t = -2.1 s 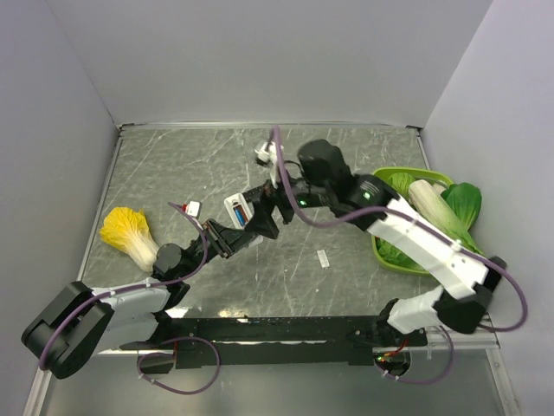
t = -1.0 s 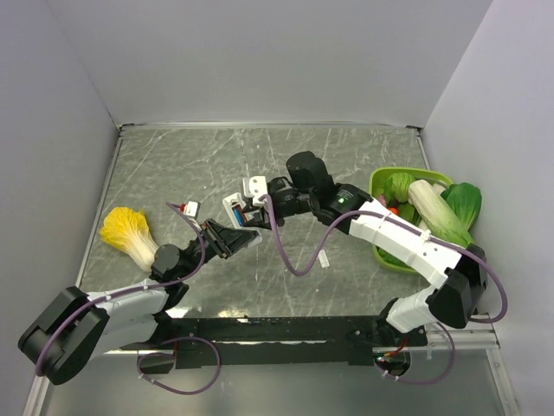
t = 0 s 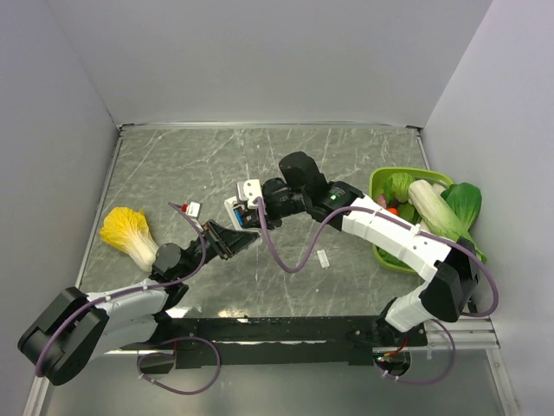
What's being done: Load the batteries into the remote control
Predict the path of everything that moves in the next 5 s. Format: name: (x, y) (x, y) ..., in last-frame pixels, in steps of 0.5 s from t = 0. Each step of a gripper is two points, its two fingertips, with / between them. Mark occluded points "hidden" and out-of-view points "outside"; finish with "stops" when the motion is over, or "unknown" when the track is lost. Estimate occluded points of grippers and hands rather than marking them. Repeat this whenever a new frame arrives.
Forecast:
white remote control: (243, 222) (243, 221) (243, 220) (242, 218) (226, 224) (219, 226) stops
robot's left gripper: (257, 233)/(258, 234) (256, 230)/(257, 230) (258, 231)/(259, 231) (256, 229)/(258, 230) (236, 239)/(238, 238) (231, 235)/(233, 235) (228, 242)/(230, 241) stops
robot's right gripper: (242, 226)/(241, 217) (240, 220)/(240, 217) (235, 216)/(235, 216) (225, 216)/(225, 210) (245, 186)/(260, 166) (242, 208)/(260, 194) (243, 215)/(250, 209) (248, 218)/(255, 212) (250, 217)/(256, 213) (253, 219)/(256, 216) (258, 225)/(258, 225)

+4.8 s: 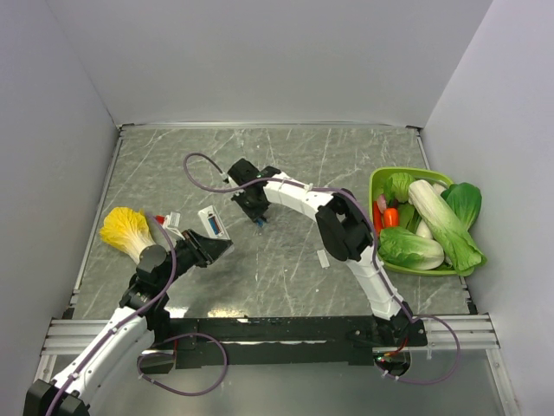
white remote control: (216, 231) (217, 225) (222, 220) (220, 214) (219, 210) (219, 210) (219, 210) (221, 211) (227, 210) stops
blue battery: (259, 221) (260, 214) (240, 195) (224, 201) (217, 205) (215, 204) (214, 203) hidden (226, 204) stops
robot's left gripper: (228, 241)/(230, 241) (229, 237)/(232, 236) (235, 230)/(236, 230) (234, 222)/(235, 222) (234, 220)/(235, 220) (234, 221)/(235, 221) (234, 221)/(235, 221) (235, 222)/(236, 222) (241, 222)/(242, 222) stops
robot's right gripper: (255, 220)/(255, 220) (255, 208)/(255, 208) (233, 183)/(233, 183) (218, 188)/(218, 188) (211, 195)/(211, 195) (213, 196)/(214, 196) (208, 203)/(218, 193) (210, 203)/(226, 177) (234, 212)/(237, 184) (228, 208)/(227, 192) (225, 204)/(224, 192)

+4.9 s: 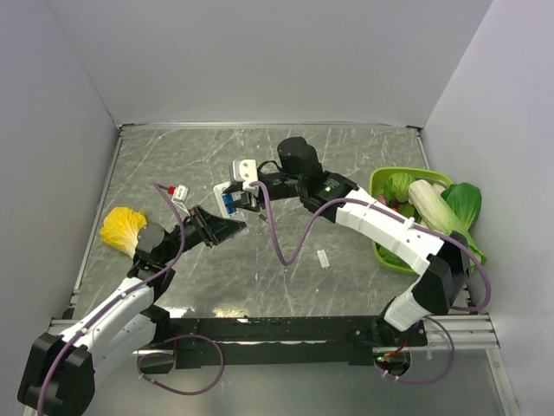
white remote control: (230, 209) (232, 210) (232, 214) (229, 214) (228, 211) (229, 208) (228, 214) (227, 220) stops
blue battery: (230, 203) (231, 204) (232, 208) (229, 207) (228, 205) (229, 205) (229, 211) (228, 217) stops
robot's left gripper: (244, 223)/(245, 223) (244, 223)/(245, 224) (243, 226)/(244, 226) (242, 226)/(243, 226) (240, 224)/(241, 224) (242, 223)/(243, 225) (240, 225)/(242, 227) (238, 235)/(241, 236) stops
robot's right gripper: (225, 205)/(224, 192) (225, 199)/(225, 194) (226, 202)/(226, 200) (226, 203)/(226, 198) (228, 212)/(229, 195) (242, 206)/(255, 179) (265, 215)/(285, 202) (314, 266)/(337, 262) (322, 271)/(334, 269) (327, 269)/(329, 269) (307, 261)/(307, 261)

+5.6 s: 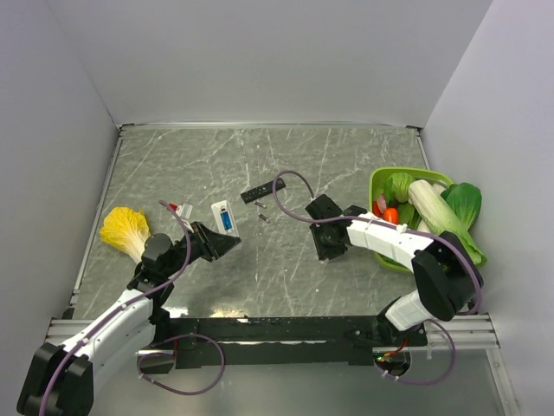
white remote control: (226, 223) (226, 223) (227, 232) (234, 241) (236, 247) stops
blue battery: (227, 220) (227, 220) (228, 227) (235, 234) (237, 239) (234, 243) stops
white battery cover: (322, 255) hidden hidden (317, 252) (314, 249) (309, 245) (303, 237) (293, 231) (292, 230) hidden (270, 215)
robot's left gripper: (237, 238)/(239, 239) (237, 238)/(239, 239) (236, 243)/(239, 242) (241, 253)/(244, 251) (239, 262)/(245, 257) (222, 270)/(242, 255) (235, 228)/(253, 217) (277, 220)/(290, 217) (292, 231)/(295, 231) (282, 222)/(282, 222) (277, 213)/(277, 213)
robot's right gripper: (322, 258)/(329, 257) (324, 261)/(328, 260) (325, 262)/(325, 262) (323, 260)/(323, 260) (319, 255)/(319, 255) (315, 255)/(315, 255) (307, 246)/(307, 246) (297, 241)/(297, 241) (295, 241)/(296, 241) (291, 235)/(311, 231) (276, 227)/(289, 220)

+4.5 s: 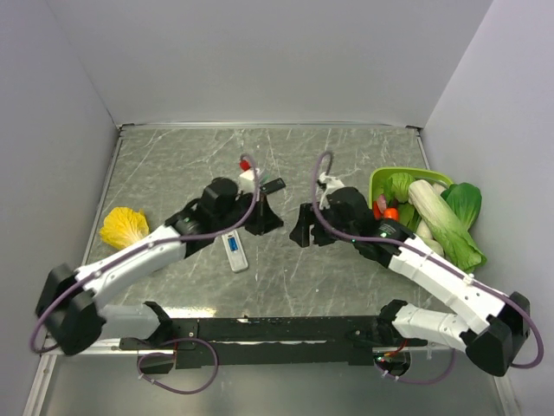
white battery cover: hidden (270, 215) (275, 218) (277, 222) (283, 226) (280, 230) (276, 232) (275, 232) (271, 232) hidden hidden
robot's left gripper: (282, 222)/(282, 222) (277, 213)/(277, 213) (281, 218)/(281, 218) (273, 208)/(283, 230) (271, 201)/(285, 212) (277, 222)/(287, 227) (281, 228)/(286, 230) (282, 229)/(285, 230) (279, 229)/(283, 230) (240, 229)/(246, 228) (226, 239)/(232, 236)
robot's right gripper: (291, 235)/(311, 231) (276, 227)/(289, 220) (277, 227)/(280, 220) (283, 225)/(283, 225) (291, 224)/(291, 223) (288, 223)/(288, 222) (283, 226)/(282, 225) (282, 226)/(282, 225) (280, 231)/(280, 212) (282, 225)/(296, 196) (287, 224)/(310, 203)

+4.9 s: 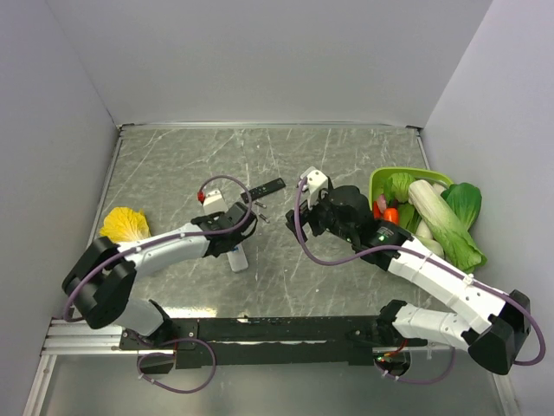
robot's left gripper: (227, 237)/(233, 234) (223, 240)/(229, 236) (226, 239)/(232, 236) (227, 238)/(233, 235) (226, 239)/(232, 236) (227, 239)/(233, 237) (227, 240)/(233, 238) (223, 244)/(235, 240) (222, 240)/(243, 230) (231, 228)/(236, 225) (229, 236)/(232, 234)
robot's right gripper: (287, 223)/(310, 201) (288, 229)/(309, 208) (287, 230)/(308, 209) stops

